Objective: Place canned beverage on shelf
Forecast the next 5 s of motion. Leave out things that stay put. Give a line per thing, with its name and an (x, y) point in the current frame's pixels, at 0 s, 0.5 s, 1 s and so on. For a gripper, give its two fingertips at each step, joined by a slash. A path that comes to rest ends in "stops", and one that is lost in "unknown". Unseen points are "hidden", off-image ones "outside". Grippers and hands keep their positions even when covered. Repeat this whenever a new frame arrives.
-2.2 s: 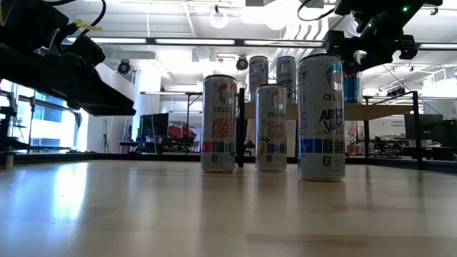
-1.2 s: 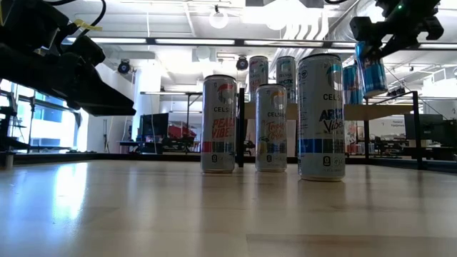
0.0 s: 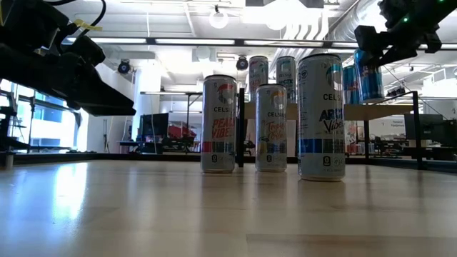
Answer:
robot's right gripper: (361, 63)/(375, 64) (358, 71)/(372, 72) (362, 69)/(374, 70) (362, 71)/(375, 72) (362, 71)/(374, 73) (358, 71)/(377, 74) (360, 73)/(380, 78) (358, 69)/(378, 76) (360, 68)/(381, 76) (352, 75)/(372, 89) (319, 47)/(334, 72)

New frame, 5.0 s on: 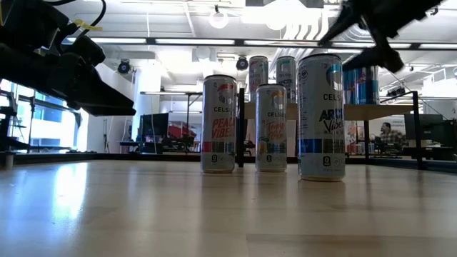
white and orange Celsius Tropical Vibe can: (271, 128) (271, 128) (270, 127) (269, 127) (281, 128) (295, 153) (314, 156) (315, 156) (317, 156) (318, 156) (314, 152)
robot's right gripper: (319, 47)/(334, 72) (288, 41)/(305, 55) (269, 68)/(283, 78) (263, 86)/(279, 96) (260, 87)/(277, 96) (264, 77)/(280, 85) (284, 81)/(299, 84) (316, 104)/(335, 109) (331, 136)/(348, 141) (335, 154)/(353, 158) (335, 167)/(351, 169)

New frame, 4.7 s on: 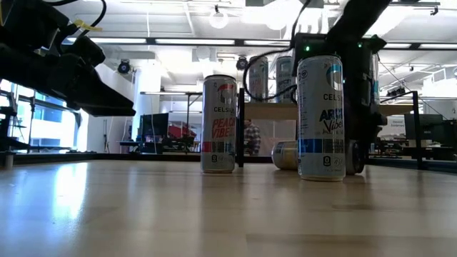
white and orange Celsius Tropical Vibe can: (318, 156) (311, 150) (342, 112) (407, 74) hidden hidden hidden hidden hidden hidden hidden
white and blue Celsius Arctic Vibe can: (321, 117) (318, 117) (318, 117) (318, 117) (324, 116) (347, 114) stops
robot's right gripper: (337, 163)/(355, 164) (331, 161)/(346, 164) (370, 98)/(385, 105) outside outside outside outside outside outside outside outside

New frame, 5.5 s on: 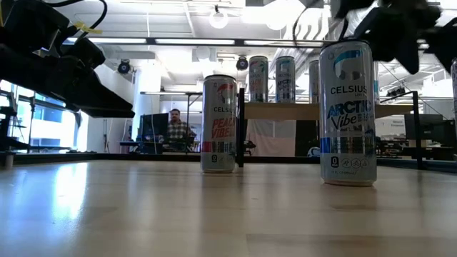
white and orange Celsius Tropical Vibe can: (456, 118) hidden hidden (456, 120) (432, 97) (371, 53) (338, 55) (314, 63) (300, 66) stops
robot's right gripper: (419, 73)/outside outside outside outside (439, 55)/outside (366, 26)/(395, 31) (341, 34)/(363, 41) (315, 43)/(332, 50) (301, 44)/(317, 52) (303, 41)/(313, 51) (309, 48)/(312, 53)

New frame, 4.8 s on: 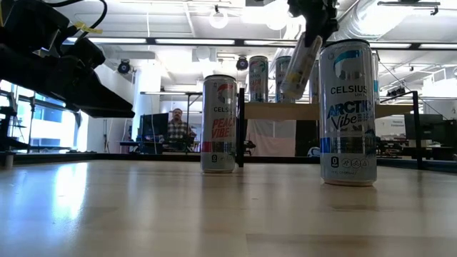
white and orange Celsius Tropical Vibe can: (301, 66) (303, 68) (305, 70) (301, 71) (296, 89) (295, 94) stops
robot's right gripper: (307, 47)/(313, 53) (312, 52)/(312, 55) (314, 54)/(312, 57) (313, 55)/(310, 59) (312, 60)/(310, 65) (310, 57)/(309, 63) (308, 44)/(317, 50) (307, 49)/(316, 55) (305, 61)/(311, 66) (299, 75)/(305, 80) (305, 89)/(309, 94)

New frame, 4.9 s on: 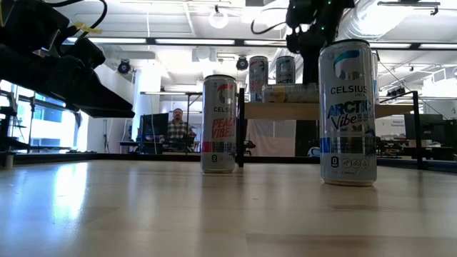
white and orange Celsius Tropical Vibe can: (295, 94) (296, 92) (313, 79) (340, 46) (420, 68) hidden hidden hidden hidden hidden hidden
robot's right gripper: (304, 85)/(309, 90) (309, 95)/(314, 102) (329, 78)/(333, 87) (358, 38)/(366, 54) (456, 33)/outside outside outside outside outside outside outside

